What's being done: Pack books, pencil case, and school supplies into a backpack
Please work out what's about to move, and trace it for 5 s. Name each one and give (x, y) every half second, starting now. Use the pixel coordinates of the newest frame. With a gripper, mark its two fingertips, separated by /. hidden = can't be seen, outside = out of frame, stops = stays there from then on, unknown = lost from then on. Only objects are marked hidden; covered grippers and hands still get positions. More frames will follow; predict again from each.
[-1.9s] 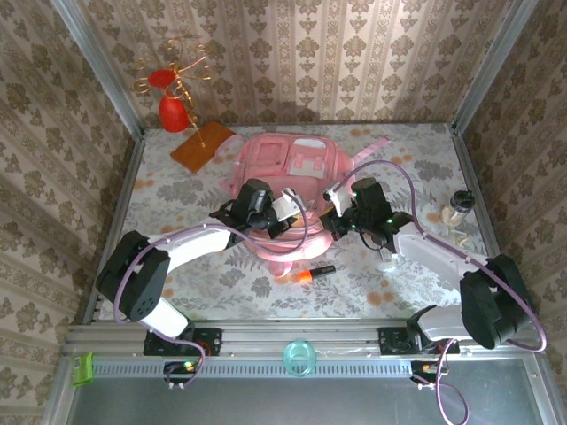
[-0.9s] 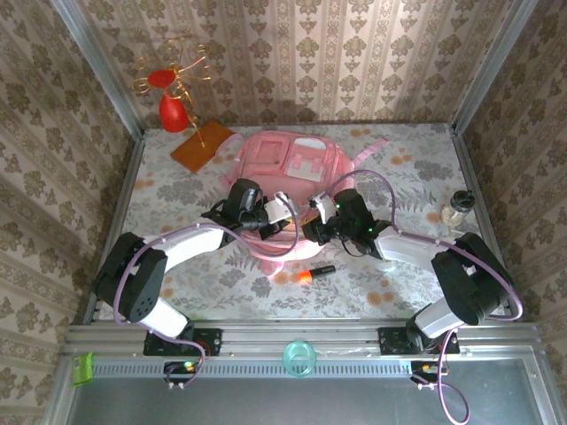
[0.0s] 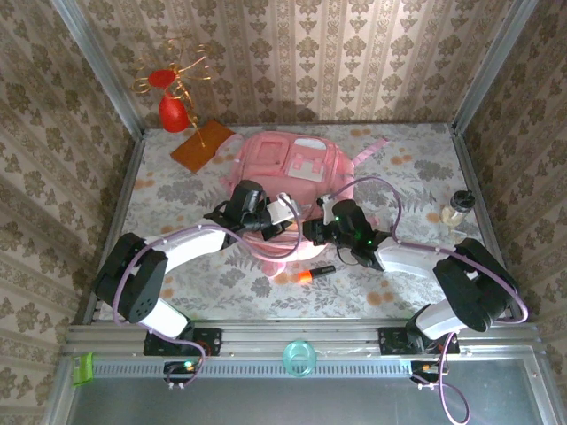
left gripper: (293, 221)/(291, 227) (294, 221)/(291, 226) (299, 221)/(295, 228) (290, 211)/(286, 222) (263, 186)/(261, 197) (258, 187)/(259, 195) (257, 192)/(259, 198) (258, 199)/(259, 204) (258, 203)/(259, 208) (261, 206)/(263, 210) (265, 208)/(267, 212)
right gripper: (302, 226)/(303, 231) (305, 225)/(306, 230) (310, 227)/(311, 233) (316, 225)/(317, 231) (320, 222)/(321, 228) (324, 213)/(326, 219) (316, 214)/(318, 219) (298, 224)/(300, 229) (291, 224)/(294, 229) (289, 226)/(292, 231) (287, 228)/(290, 233)

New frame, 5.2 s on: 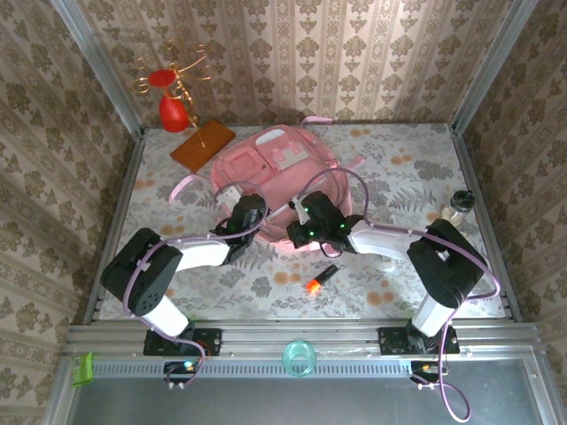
pink backpack: (281, 189) (280, 187) (281, 188) (280, 185) (281, 184) (282, 184) (283, 187) (283, 189) (281, 189) (275, 188) (268, 192)
left gripper: (267, 209)/(268, 213) (271, 211)/(273, 215) (270, 211)/(272, 215) (277, 207)/(280, 213) (282, 191)/(284, 200) (282, 191)/(283, 199) (277, 199)/(278, 206) (275, 201)/(276, 208) (271, 201)/(273, 207) (263, 199)/(265, 205) (277, 195)/(276, 205)
right gripper: (286, 228)/(289, 234) (294, 227)/(297, 232) (292, 229)/(294, 235) (312, 217)/(314, 222) (319, 213)/(321, 218) (320, 213)/(321, 219) (314, 226)/(316, 231) (300, 232)/(302, 237) (288, 232)/(290, 238) (285, 228)/(287, 234) (323, 200)/(323, 209)

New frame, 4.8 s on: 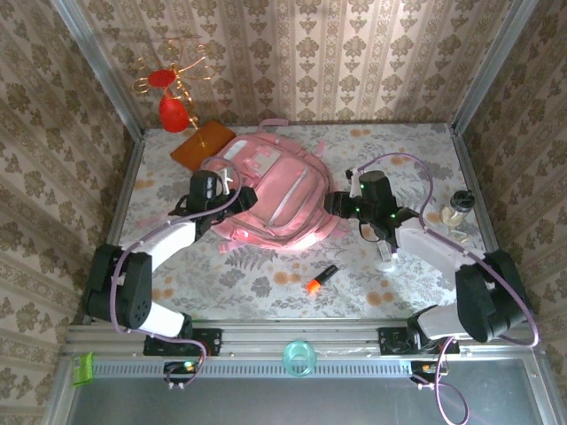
orange and black highlighter: (322, 278) (322, 278) (322, 278) (322, 278) (322, 278) (322, 278) (322, 278) (323, 279) (327, 271) (318, 223) (296, 193)
left gripper: (255, 192)/(256, 200) (309, 200)/(305, 212) (312, 203)/(307, 210) (305, 198)/(301, 205) (297, 193)/(294, 200) (288, 184)/(285, 191) (284, 181)/(282, 187) (283, 180)/(281, 186) (281, 179)/(280, 185) (279, 180)/(279, 186) (280, 170)/(280, 177)
right gripper: (325, 197)/(325, 208) (321, 203)/(320, 210) (322, 204)/(322, 210) (322, 204)/(321, 210) (323, 204)/(322, 211) (328, 216)/(328, 229) (312, 265)/(317, 282) (310, 274)/(322, 283) (318, 271)/(328, 275) (311, 221)/(320, 227) (290, 191)/(298, 197)

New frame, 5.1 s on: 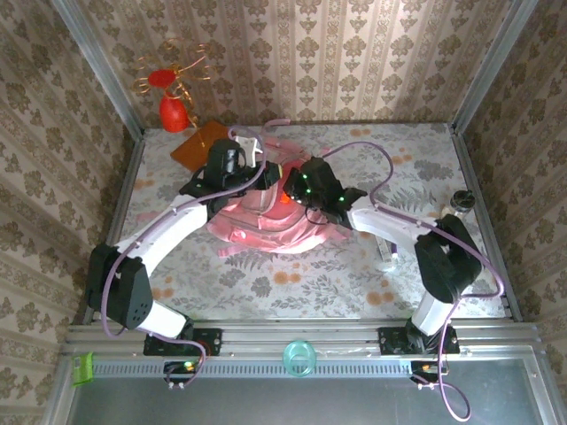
orange and black highlighter: (291, 188) (279, 185) stops
purple marker: (393, 241) (393, 241) (393, 241) (395, 240) (397, 239) (391, 209) (301, 194) (294, 192) (286, 189) (278, 187) (278, 187)
small white rectangular case: (384, 252) (384, 252) (384, 252) (384, 252) (384, 252) (384, 252) (384, 252) (384, 252) (384, 252) (384, 252) (350, 229)
right gripper: (285, 186)/(293, 191) (277, 176)/(281, 189) (377, 205)/(382, 219) (385, 216)/(393, 225) (392, 228)/(404, 232) (388, 201)/(396, 206) (305, 182)/(309, 189) (322, 204)/(340, 211) (340, 226)/(371, 232) (358, 249)/(401, 253) (334, 221)/(363, 227)

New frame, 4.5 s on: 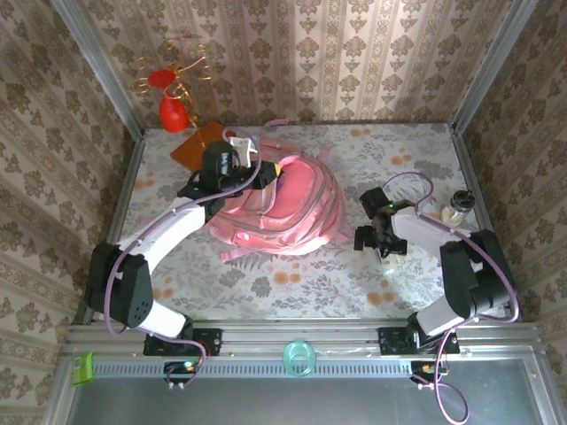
small white rectangular case: (384, 252) (350, 229) (317, 206) (287, 190) (281, 188) hidden hidden hidden hidden hidden hidden
left gripper: (280, 166)/(280, 173) (280, 166)/(280, 173) (281, 166)/(281, 173) (280, 167)/(280, 174) (282, 169)/(282, 175) (297, 180)/(297, 187) (280, 190)/(280, 200) (267, 197)/(267, 207) (275, 204)/(275, 212) (280, 207)/(280, 214) (282, 205)/(282, 213)
right gripper: (358, 249)/(401, 253) (334, 221)/(363, 227) (310, 194)/(325, 202) (285, 177)/(294, 186) (290, 178)/(295, 190) (317, 189)/(318, 202) (321, 202)/(322, 211) (309, 214)/(311, 223) (302, 225)/(306, 237) (295, 236)/(301, 249) (291, 243)/(297, 253)

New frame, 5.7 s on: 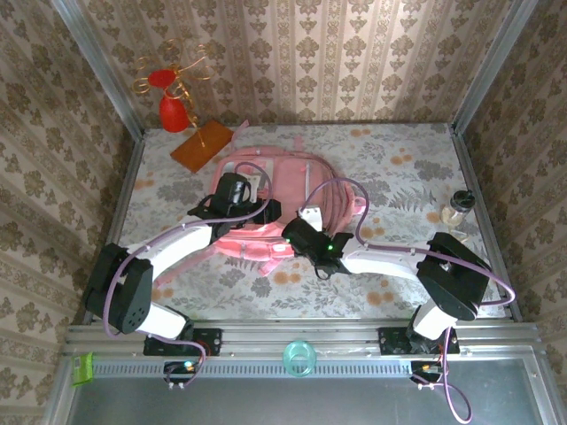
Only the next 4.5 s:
left gripper: (281, 205)/(281, 213) (280, 206)/(280, 214) (279, 206)/(279, 214) (283, 210)/(282, 218) (285, 212)/(285, 220) (282, 212)/(281, 220) (272, 210)/(271, 218) (269, 210)/(268, 218) (296, 223)/(295, 230) (317, 233)/(316, 240)
right gripper: (291, 246)/(295, 253) (292, 247)/(296, 255) (294, 249)/(298, 257) (295, 250)/(298, 257) (296, 250)/(298, 257) (302, 250)/(305, 257) (310, 244)/(313, 253) (315, 236)/(319, 249) stops

